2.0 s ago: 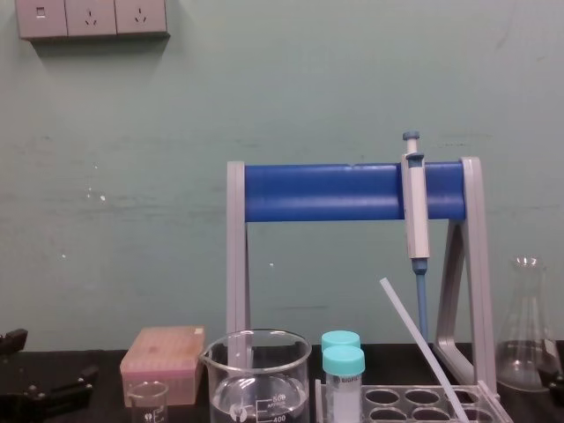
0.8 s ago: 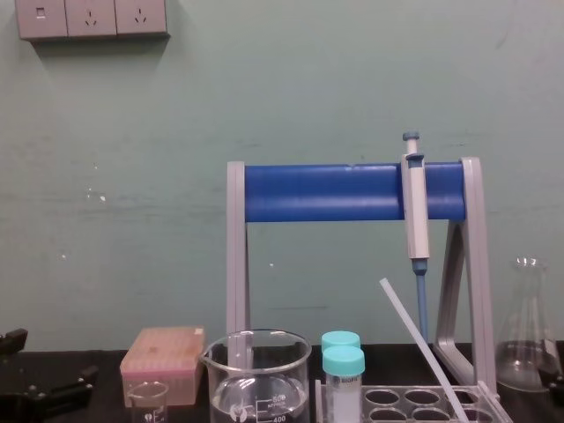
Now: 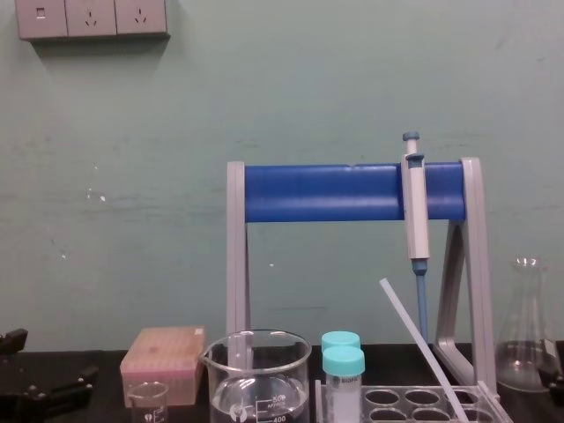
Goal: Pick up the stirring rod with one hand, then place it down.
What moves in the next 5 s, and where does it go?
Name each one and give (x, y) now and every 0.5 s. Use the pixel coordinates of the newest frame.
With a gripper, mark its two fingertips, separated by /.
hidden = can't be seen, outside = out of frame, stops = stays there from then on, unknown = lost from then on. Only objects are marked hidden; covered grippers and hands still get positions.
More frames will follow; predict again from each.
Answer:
white stirring rod: (438, 375) (438, 375) (438, 375) (438, 375) (438, 375) (438, 375) (438, 374) (439, 374) (439, 373) (436, 359) (417, 292)
right gripper: (543, 375)/(562, 349) (543, 375)/(562, 349) (544, 332)/(562, 308) (455, 301)/(504, 270) (394, 309)/(441, 280) (368, 337)/(411, 310) (369, 339)/(410, 313) (377, 335)/(406, 316) (384, 330)/(402, 319) (388, 311)/(397, 306) (375, 233)/(384, 228)

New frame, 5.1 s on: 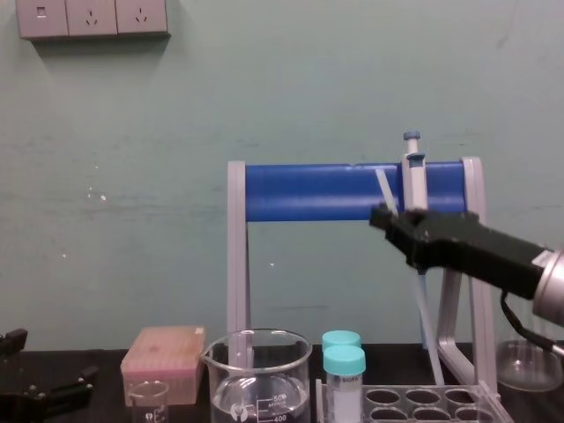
white stirring rod: (413, 278) (433, 234) (443, 251) stops
right gripper: (373, 218)/(382, 212) (393, 175)/(402, 168) (407, 192)/(417, 185) stops

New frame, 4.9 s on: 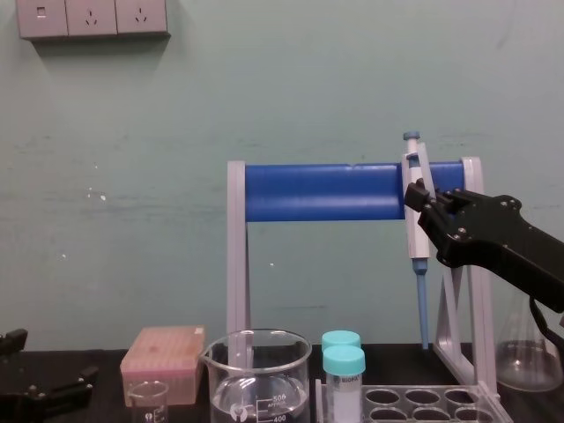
white stirring rod: (444, 254) (449, 258) (441, 281) (444, 293) (445, 311) (445, 339) (444, 357) (443, 360) (439, 374) stops
right gripper: (408, 195)/(418, 188) (412, 196)/(423, 189) (402, 219)/(412, 211) (404, 230)/(415, 222) (406, 248)/(416, 241) (406, 278)/(416, 271) (403, 298)/(412, 291) (400, 298)/(413, 290) (397, 303)/(424, 289) (434, 323)/(473, 306) (472, 342)/(523, 324)

